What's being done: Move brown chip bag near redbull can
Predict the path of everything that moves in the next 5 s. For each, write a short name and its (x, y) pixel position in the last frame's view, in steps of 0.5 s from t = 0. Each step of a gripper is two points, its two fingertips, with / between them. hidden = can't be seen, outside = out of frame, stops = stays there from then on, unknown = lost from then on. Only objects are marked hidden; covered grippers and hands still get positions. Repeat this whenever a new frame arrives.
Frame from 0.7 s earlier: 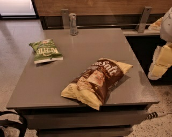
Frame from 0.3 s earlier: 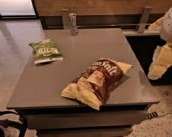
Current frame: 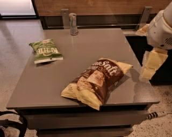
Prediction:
brown chip bag: (96, 82) (96, 82) (96, 82) (96, 82) (95, 82) (95, 82) (96, 80) (97, 79) (97, 79) (97, 78) (103, 68)
robot gripper with yellow fingers: (144, 80)/(136, 33) (128, 85)/(116, 45) (120, 89)/(106, 51) (115, 91)/(102, 55) (110, 93)/(98, 59) (108, 90)/(98, 66) (108, 88)/(98, 65) (108, 86)/(99, 64) (108, 86)/(99, 64) (109, 86)/(99, 64) (113, 76)/(105, 56)

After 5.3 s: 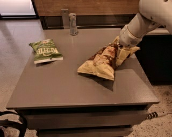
brown chip bag: (108, 58) (111, 42) (114, 32) (115, 30) (113, 28) (107, 28) (102, 28) (100, 29) (100, 29) (100, 29) (101, 28)
robot gripper with yellow fingers: (117, 66)/(110, 47) (119, 48)/(116, 31) (122, 38)/(120, 21) (121, 35)/(120, 19) (119, 33)/(119, 19) (114, 33)/(113, 19) (108, 33)/(107, 19) (106, 33)/(106, 20) (106, 33)/(106, 20) (106, 34)/(106, 20) (105, 37)/(109, 15)

